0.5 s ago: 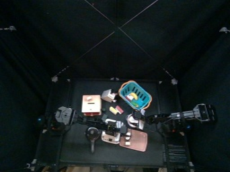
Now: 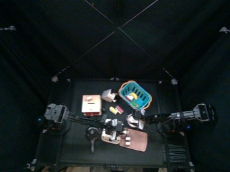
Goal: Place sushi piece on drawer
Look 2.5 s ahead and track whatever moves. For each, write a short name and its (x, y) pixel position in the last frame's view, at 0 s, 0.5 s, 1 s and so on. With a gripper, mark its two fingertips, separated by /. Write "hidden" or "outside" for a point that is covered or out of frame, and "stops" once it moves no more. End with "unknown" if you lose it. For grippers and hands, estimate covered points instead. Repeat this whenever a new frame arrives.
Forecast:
white sushi piece: (126, 132) (113, 122) (95, 105) (90, 103) stops
robot's left gripper: (125, 130)/(125, 136) (112, 120)/(112, 126) (98, 108)/(98, 113) (90, 102)/(92, 107) stops

